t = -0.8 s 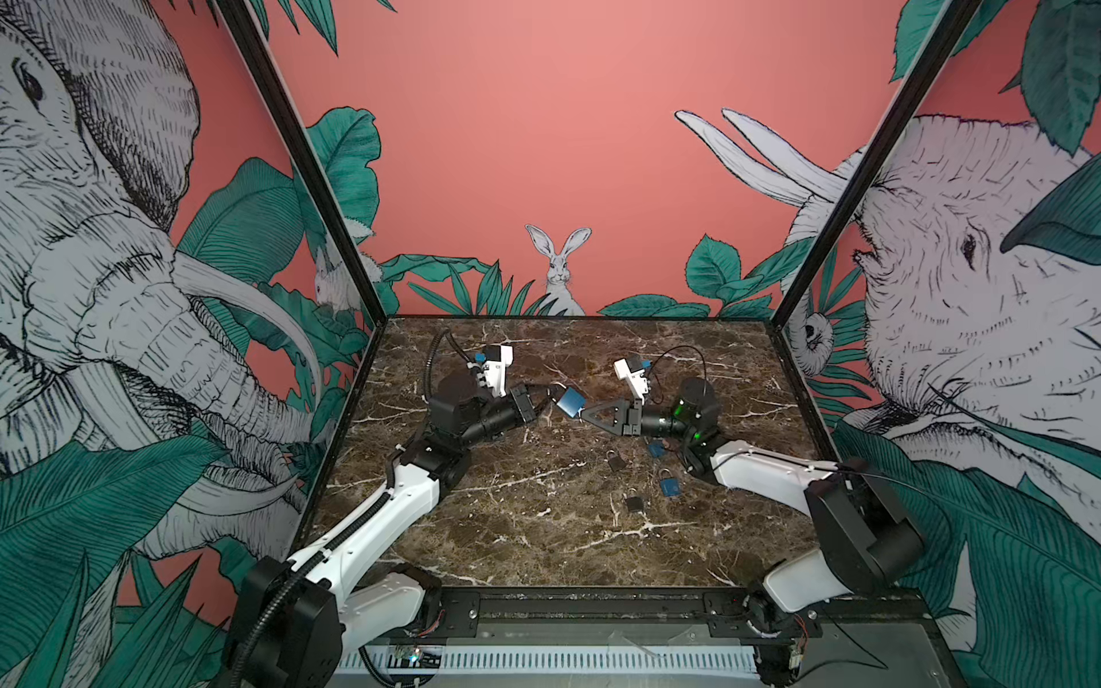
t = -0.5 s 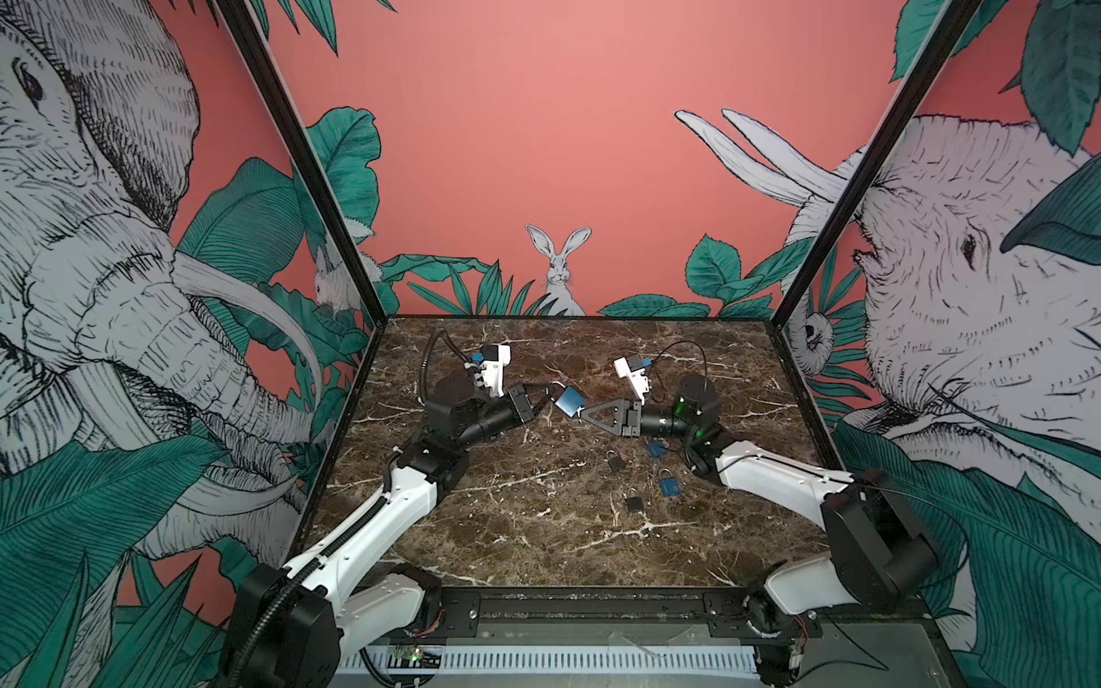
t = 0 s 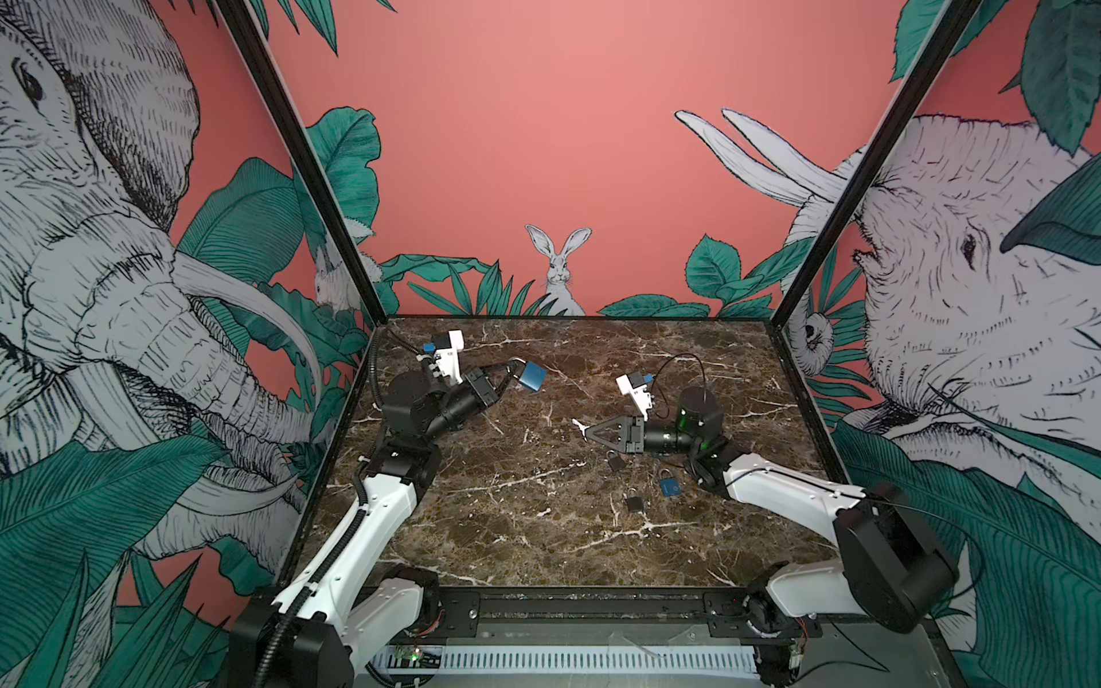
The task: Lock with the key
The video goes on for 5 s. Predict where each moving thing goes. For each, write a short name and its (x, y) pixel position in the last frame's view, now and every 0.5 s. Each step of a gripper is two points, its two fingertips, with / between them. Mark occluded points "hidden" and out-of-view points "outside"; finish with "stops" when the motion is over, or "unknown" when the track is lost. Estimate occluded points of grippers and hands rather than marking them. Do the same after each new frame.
large blue padlock: (530, 373) (540, 413) (559, 454) (571, 478) stops
small silver key: (581, 427) (602, 416) (611, 415) (611, 415) (609, 420) (608, 435) (606, 451) (602, 460) (595, 467) stops
robot's left gripper: (515, 365)/(516, 365) (529, 401)/(530, 400) (552, 440)/(553, 440) (568, 464)/(569, 464) (574, 465)/(575, 464) (564, 464)/(572, 462) (553, 450)/(562, 448) (537, 435)/(546, 432) (530, 441)/(539, 438) stops
robot's right gripper: (587, 435)/(587, 435) (607, 424)/(607, 424) (614, 419)/(614, 419) (615, 421)/(615, 421) (613, 425)/(613, 425) (615, 433)/(615, 433) (611, 448)/(611, 448) (601, 465)/(601, 465) (597, 467)/(597, 467) (590, 472)/(590, 472) (586, 470)/(592, 472)

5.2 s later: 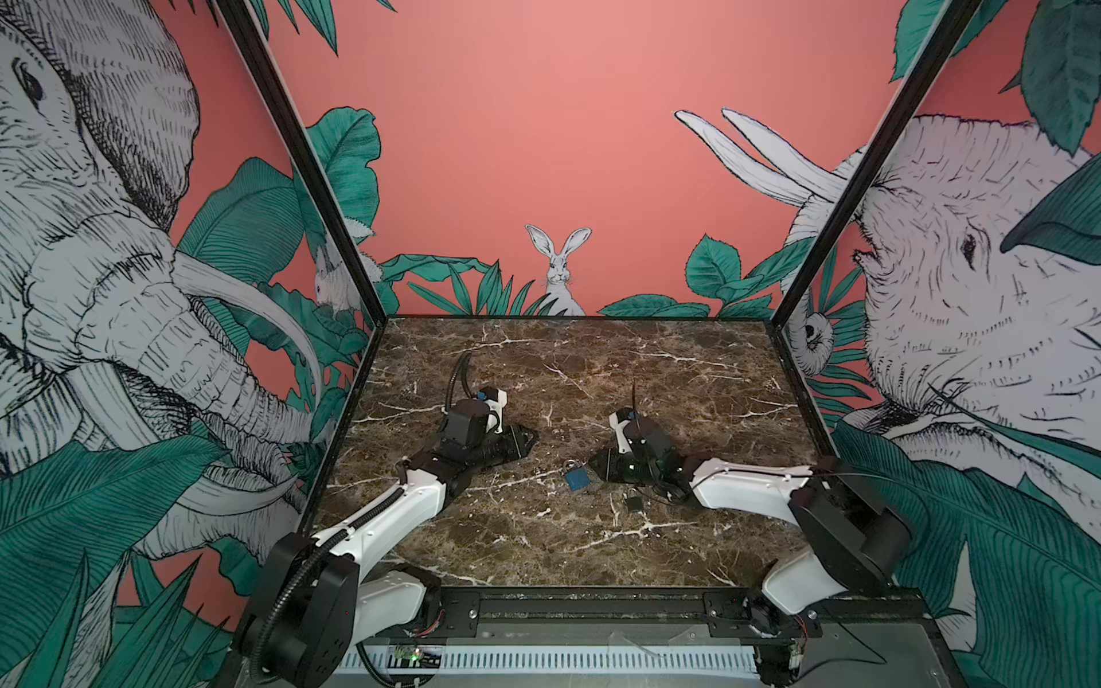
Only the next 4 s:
robot's left gripper: (526, 438)/(537, 435) (509, 411)/(527, 406) (457, 382)/(483, 363) (405, 364)/(447, 352) (405, 406)/(447, 402) (419, 413)/(459, 413) (425, 404)/(466, 406) stops
robot's right gripper: (589, 462)/(596, 463) (601, 428)/(625, 425) (659, 402)/(700, 401) (731, 397)/(777, 406) (731, 416)/(775, 427) (720, 413)/(763, 421) stops

